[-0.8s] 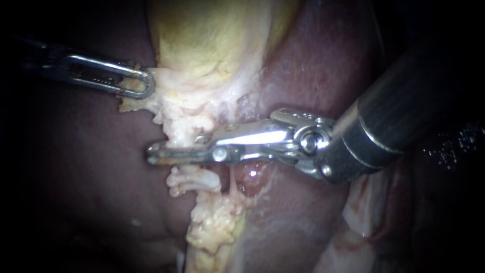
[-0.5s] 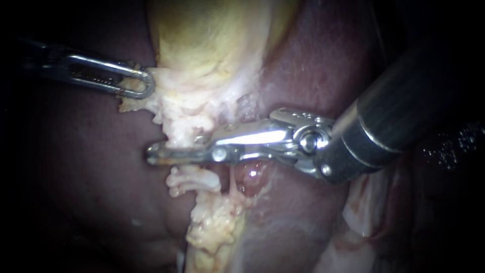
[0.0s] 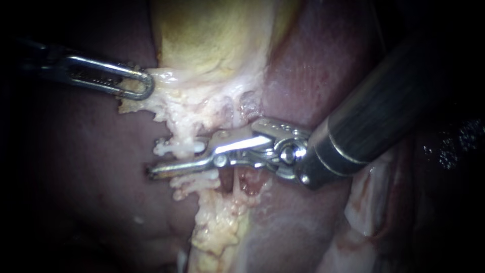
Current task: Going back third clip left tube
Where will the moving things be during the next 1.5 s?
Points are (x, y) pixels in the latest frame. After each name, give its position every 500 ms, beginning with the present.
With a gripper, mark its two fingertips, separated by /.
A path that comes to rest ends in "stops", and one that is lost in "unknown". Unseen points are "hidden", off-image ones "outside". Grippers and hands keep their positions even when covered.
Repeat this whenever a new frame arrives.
white surgical clip: (180, 147) (187, 142) (190, 144) (190, 147)
right gripper: (157, 149)/(149, 174) (175, 136)/(166, 167) (206, 129)/(198, 166) (243, 133)/(243, 178)

